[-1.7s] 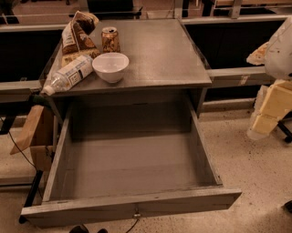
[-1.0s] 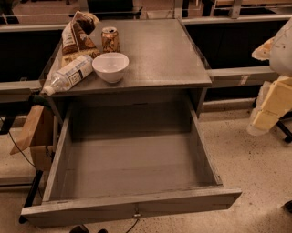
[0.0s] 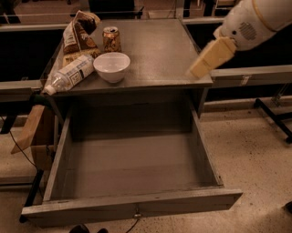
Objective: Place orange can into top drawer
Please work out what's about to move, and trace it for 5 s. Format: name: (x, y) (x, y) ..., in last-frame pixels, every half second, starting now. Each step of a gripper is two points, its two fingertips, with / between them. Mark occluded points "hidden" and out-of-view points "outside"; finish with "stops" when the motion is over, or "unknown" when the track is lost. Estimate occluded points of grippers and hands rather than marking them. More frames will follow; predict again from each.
orange can: (110, 41) (110, 41) (110, 41) (110, 41) (110, 41) (110, 41) (110, 41) (110, 41) (109, 41) (112, 40) (122, 34)
robot gripper: (190, 76)/(195, 72) (174, 63)/(178, 61) (158, 50)/(161, 49) (145, 44)/(149, 45) (117, 36)/(124, 39) (98, 35)/(107, 45) (87, 38)/(101, 50) (80, 43)/(100, 51) (86, 42)/(101, 48) (97, 37)/(107, 41) (108, 28)/(118, 32)

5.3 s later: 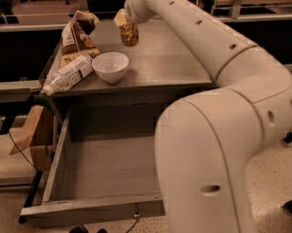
orange can: (128, 31) (146, 16) (167, 8) (169, 21) (169, 28) (163, 33) (149, 38) (122, 69) (96, 100) (87, 107) (82, 111)
robot gripper: (116, 22)/(126, 26) (133, 6)/(144, 11) (152, 0)/(162, 3) (154, 13)/(164, 15) (154, 21)/(163, 22) (147, 25)/(156, 27) (132, 30)/(142, 32) (106, 61)/(118, 61) (80, 92)/(94, 90) (71, 99)/(85, 96) (66, 103)/(80, 100)

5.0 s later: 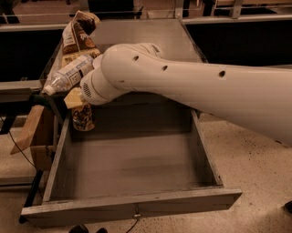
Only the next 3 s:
orange can: (82, 111) (90, 119) (97, 122) (101, 119) (103, 117) (104, 122) (107, 129)
robot gripper: (66, 103)/(80, 100) (77, 110)/(91, 108) (86, 113)/(99, 110) (91, 109)/(105, 107) (93, 107)/(107, 106) (90, 113)/(110, 110) (82, 122)/(115, 115)

